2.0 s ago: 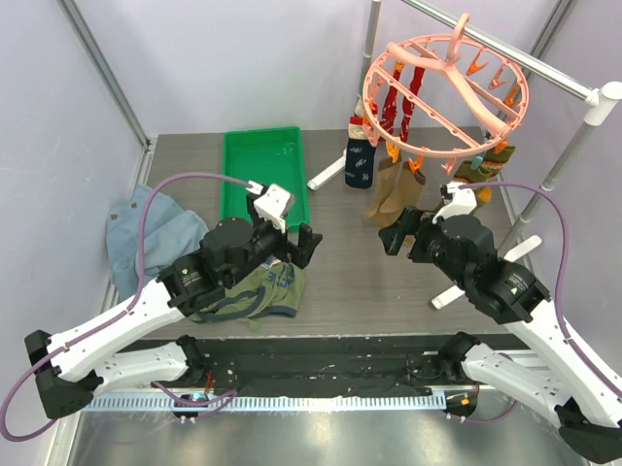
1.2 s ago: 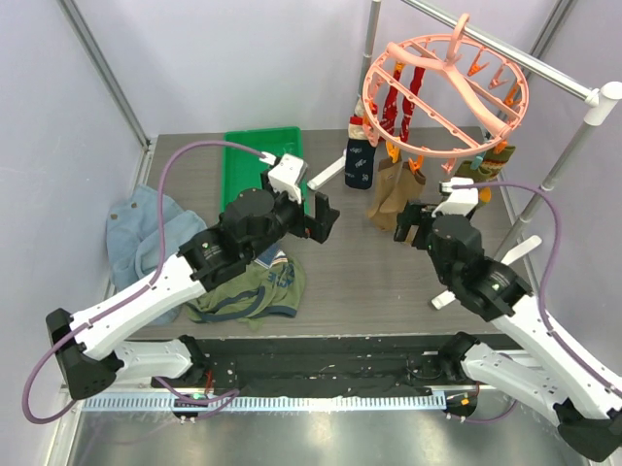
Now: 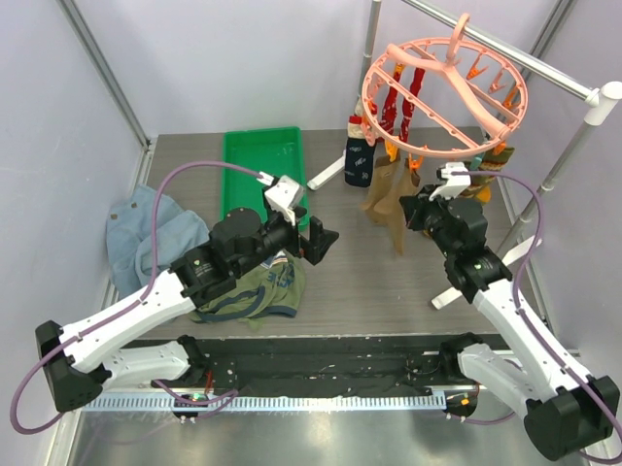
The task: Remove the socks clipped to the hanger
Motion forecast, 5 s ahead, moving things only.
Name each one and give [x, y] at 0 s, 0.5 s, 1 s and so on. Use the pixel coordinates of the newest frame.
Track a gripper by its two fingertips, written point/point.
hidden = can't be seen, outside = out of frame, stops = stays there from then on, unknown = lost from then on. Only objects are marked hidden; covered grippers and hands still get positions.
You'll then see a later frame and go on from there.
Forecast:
brown sock: [398, 208] [381, 213] [392, 217] [391, 210] [394, 215] [394, 219] [397, 220] [398, 221] [390, 222] [346, 220] [303, 195]
brown sock: [379, 189] [385, 194] [383, 190] [381, 189] [381, 186] [374, 189] [375, 189] [376, 189] [374, 189] [376, 197] [389, 201]
green striped sock: [457, 197] [452, 206] [454, 202] [449, 207] [450, 201] [438, 217] [446, 208] [445, 206] [442, 211] [444, 211] [455, 205]
green striped sock: [484, 180] [481, 184] [482, 184] [479, 185] [477, 184] [464, 198] [473, 192] [474, 191] [473, 193] [479, 190] [487, 178]
robot's left gripper: [307, 211]/[338, 233] [336, 204]/[366, 226] [361, 210]/[391, 230] [382, 219]/[382, 220] [383, 230]/[384, 230] [388, 240]/[389, 240] [389, 241]/[390, 242] [392, 242]/[393, 243] [382, 243]/[383, 244] [350, 230]/[351, 231] [291, 172]/[292, 172]
robot's right gripper: [405, 198]/[405, 198] [393, 197]/[393, 197] [390, 199]/[390, 199] [392, 203]/[399, 204] [430, 170]/[457, 177] [415, 164]/[444, 172] [390, 165]/[418, 170] [405, 160]/[414, 162] [407, 161]/[411, 162] [406, 162]/[413, 163] [401, 174]/[430, 178]

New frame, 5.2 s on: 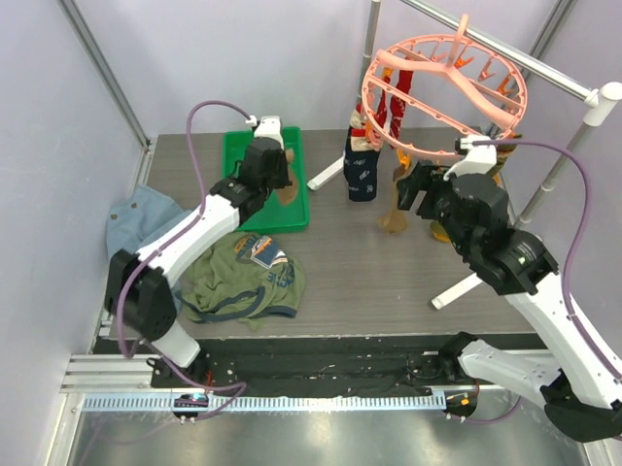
brown sock: [287, 181] [279, 190] [280, 197] [279, 195] [279, 195] [279, 195] hidden [279, 195] stops
brown sock: [397, 202] [398, 202] [394, 204] [392, 193] [387, 192] [376, 206] [372, 218] [374, 220] [376, 222] [379, 224] [380, 225]
navy Santa sock: [363, 167] [362, 164] [360, 166] [362, 160] [359, 153] [357, 147] [359, 144] [361, 146] [359, 153] [360, 163] [362, 166]
navy Santa sock: [356, 148] [353, 147] [352, 149] [361, 144] [361, 139] [364, 135] [367, 132] [367, 134] [361, 139] [358, 147] [358, 150]
red patterned sock: [382, 110] [381, 111] [381, 112] [390, 107] [392, 106] [400, 106] [407, 107] [403, 108] [389, 107] [385, 110] [383, 112]
red patterned sock: [399, 104] [395, 105] [396, 107] [409, 105] [413, 105] [422, 109] [428, 113] [424, 112] [410, 106] [402, 106] [395, 106]
green striped sock: [461, 201] [469, 190] [468, 191] [461, 201] [451, 204] [452, 200] [451, 198] [456, 196] [464, 193] [469, 192] [470, 192]
green striped sock: [491, 172] [492, 169] [489, 175] [486, 181] [481, 187] [478, 189] [476, 192] [479, 190] [484, 184] [489, 176] [490, 173]
robot's left gripper: [282, 169]/[283, 169] [262, 183]/[294, 183] [269, 180]/[302, 185] [275, 189]/[308, 195] [275, 190]/[308, 197] [291, 198]/[323, 212] [315, 211]/[343, 224] [335, 156]/[366, 166] [354, 138]/[383, 144] [379, 140]/[404, 151] [390, 154]/[412, 166]
robot's right gripper: [401, 182]/[434, 185] [406, 212]/[436, 213] [390, 210]/[413, 214] [382, 199]/[400, 205] [388, 201]/[388, 201] [381, 204]/[381, 204] [372, 213]/[372, 213] [378, 214]/[378, 214] [378, 219]/[378, 219] stops

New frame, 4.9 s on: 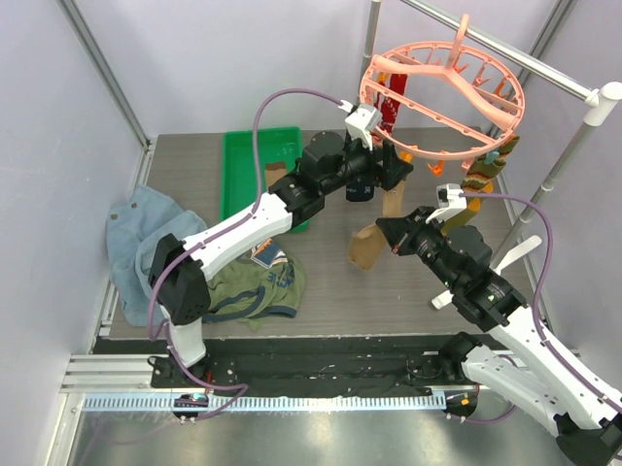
brown sock: [380, 225] [382, 226] [383, 235] [386, 252] [371, 255] [348, 252] [346, 245] [332, 237] [278, 173] [289, 185] [289, 185]
navy Santa sock: [362, 167] [362, 164] [366, 166] [366, 168] [369, 178] [373, 180] [367, 177] [363, 169] [360, 162] [358, 157] [359, 151]
navy Santa sock: [358, 150] [360, 149] [360, 151] [360, 156] [360, 161] [360, 163] [353, 160] [355, 152] [354, 144] [357, 141] [363, 136]
red patterned sock: [383, 113] [385, 112] [387, 112] [385, 117] [382, 117] [379, 117] [379, 117] [383, 114] [387, 111] [389, 107] [396, 107]
red patterned sock: [394, 106] [401, 106] [401, 107] [398, 112] [392, 113] [389, 112] [390, 112] [396, 110] [403, 108] [409, 107] [416, 107]
green striped sock: [469, 192] [471, 192] [473, 192] [473, 194] [473, 191] [468, 189] [475, 194] [466, 193] [469, 202] [460, 198] [451, 204]
green striped sock: [490, 173] [492, 174] [493, 173] [494, 173] [492, 168] [489, 162] [495, 167] [488, 170] [492, 180] [484, 182] [482, 189]
robot's left gripper: [390, 153]/[412, 166] [402, 148]/[416, 156] [410, 153]/[411, 154] [395, 155]/[416, 165] [340, 184]/[369, 202] [310, 227]/[336, 247] [324, 236]/[347, 255] [318, 218]/[318, 218] [271, 147]/[272, 147] [251, 173]/[281, 171] [233, 183]/[268, 183]
robot's right gripper: [380, 220]/[380, 220] [382, 221]/[382, 221] [383, 227]/[383, 227] [389, 244]/[389, 244] [385, 241]/[385, 241] [354, 237]/[354, 237] [348, 231]/[348, 231] [356, 236]/[370, 231] [364, 240]/[382, 234] [368, 230]/[390, 230] [338, 208]/[359, 210]

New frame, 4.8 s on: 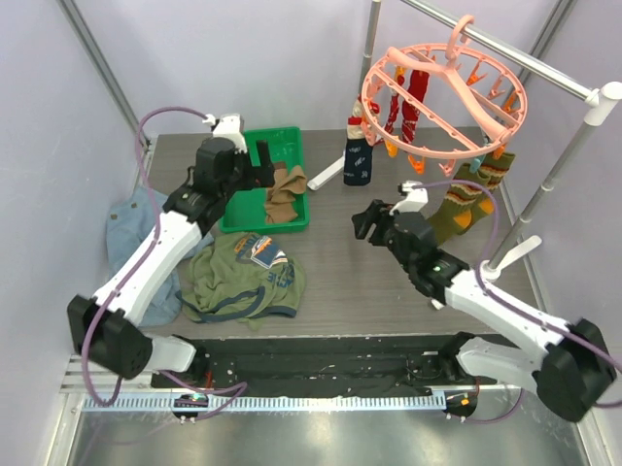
brown sock: [289, 185] [289, 185] [287, 185] [284, 185] [280, 185] [262, 186] stops
navy Santa sock: [359, 152] [360, 148] [361, 140] [365, 141] [369, 131] [366, 135] [365, 135] [365, 138] [363, 142] [362, 147] [354, 148]
navy Santa sock: [362, 138] [366, 134] [370, 128] [379, 126] [382, 116] [381, 119] [379, 122] [375, 125] [371, 129] [370, 132] [354, 129]
red patterned sock: [394, 106] [400, 109] [407, 107] [421, 110] [425, 110] [426, 110] [421, 109] [415, 109] [411, 107] [408, 108] [394, 108]
red patterned sock: [413, 106] [422, 109] [429, 110] [442, 116] [450, 115] [449, 116] [442, 116] [437, 115] [433, 113] [430, 112] [413, 106]
green striped sock: [453, 205] [448, 202] [443, 200] [433, 200] [421, 201] [422, 203] [427, 200] [435, 200] [440, 202] [447, 202] [452, 197]
green striped sock: [483, 189] [481, 189] [474, 192] [462, 196] [450, 197] [451, 199] [458, 197] [465, 195] [471, 193] [477, 192] [481, 188]
robot's left gripper: [237, 169]/[272, 168] [216, 200]/[252, 197] [204, 200]/[241, 195] [202, 199]/[239, 193] [199, 199]/[236, 192] [198, 200]/[235, 193] [197, 199]/[234, 192] [197, 199]/[234, 192] [198, 200]/[235, 193] [199, 200]/[236, 194] [211, 202]/[247, 198]
robot's right gripper: [355, 217]/[376, 219] [312, 194]/[331, 195] [287, 182]/[305, 182] [278, 173]/[297, 173] [274, 177]/[284, 177] [245, 178]/[262, 174] [276, 166]/[298, 162] [328, 146]/[353, 148] [358, 141]/[368, 144] [360, 151]/[360, 151] [350, 158]/[350, 158]

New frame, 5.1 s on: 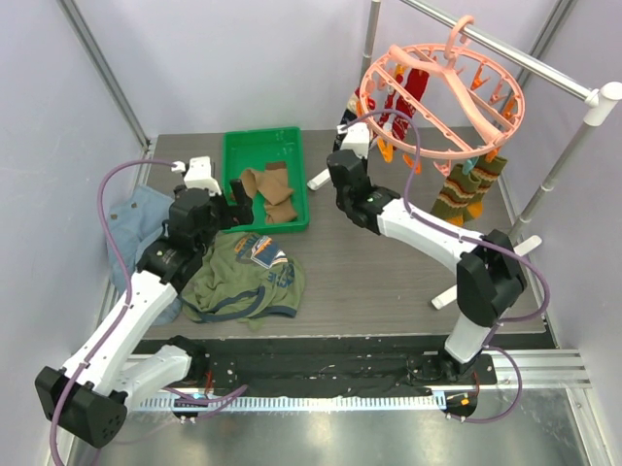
navy Santa sock: [352, 148] [355, 183] [360, 199] [368, 202] [371, 204] [371, 203] [371, 208] [372, 211] [373, 213] [370, 220] [348, 267]
navy Santa sock: [350, 128] [348, 147] [349, 159] [359, 170] stops
red patterned sock: [391, 108] [382, 112] [372, 117] [366, 123] [362, 123] [364, 122] [362, 123] [361, 123] [362, 123] [361, 123] [355, 124]
red patterned sock: [409, 105] [395, 108] [384, 111] [380, 117] [377, 117] [380, 117] [379, 117] [378, 117] [380, 117] [379, 117] [371, 116]
green striped sock: [453, 196] [464, 195] [467, 194] [470, 187] [467, 184] [470, 182] [472, 182] [471, 182] [473, 181] [472, 179] [471, 168]
green striped sock: [482, 187] [490, 177] [490, 170] [487, 165] [485, 161] [487, 160] [488, 160] [488, 160] [489, 160] [487, 159] [483, 146]
robot's left gripper: [213, 202]/[249, 198] [244, 197]/[276, 197] [295, 210]/[323, 222] [332, 222]/[357, 241] [356, 233]/[358, 235] [359, 240]/[359, 240] [361, 248]/[361, 249] [362, 255]/[362, 255] [364, 259]/[364, 259] [365, 261]/[365, 261] [356, 254]/[357, 254]
robot's right gripper: [350, 165]/[350, 165] [347, 190]/[347, 190] [353, 201]/[353, 201] [360, 201]/[361, 201] [361, 205]/[366, 206] [387, 188]/[404, 191] [379, 154]/[400, 157] [368, 154]/[393, 156] [364, 149]/[391, 151] [372, 146]/[387, 148] [380, 146]/[382, 146]

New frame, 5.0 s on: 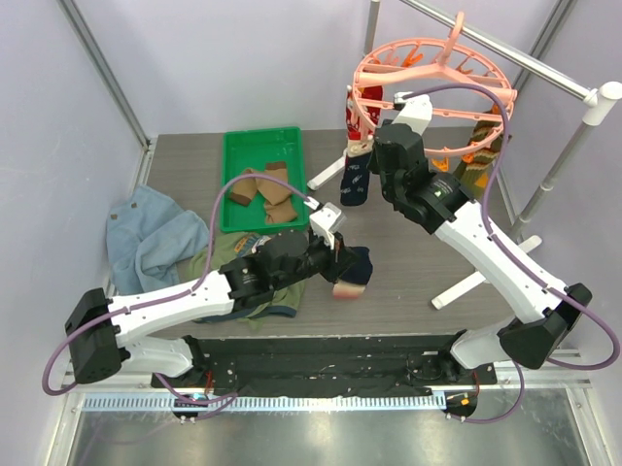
navy Santa sock: [354, 273] [291, 217] [261, 199] [259, 202] [270, 205] stops
navy Santa sock: [357, 169] [364, 174] [365, 172] [363, 173] [363, 173] [361, 176] [368, 182] [370, 184] [376, 188] [378, 189] [380, 195]
green striped sock: [471, 168] [471, 169] [470, 164] [469, 164] [468, 166] [469, 167] [469, 172] [468, 178] [463, 179] stops
robot's left gripper: [358, 255]/[358, 255] [299, 199]/[299, 199] [271, 175]/[271, 175] [271, 169]/[299, 168] [316, 162]/[341, 171] [343, 160]/[363, 169] [369, 171]/[369, 171] [371, 177]/[372, 177] [378, 183]/[379, 183] [384, 186]/[384, 186] [376, 172]/[391, 176]
robot's right gripper: [380, 145]/[382, 146] [388, 147]/[393, 148] [388, 148]/[394, 149] [383, 150]/[391, 150] [382, 151]/[390, 152] [379, 151]/[388, 152] [375, 159]/[401, 160] [380, 197]/[408, 193] [361, 202]/[388, 198] [379, 192]/[379, 192] [380, 198]/[380, 198]

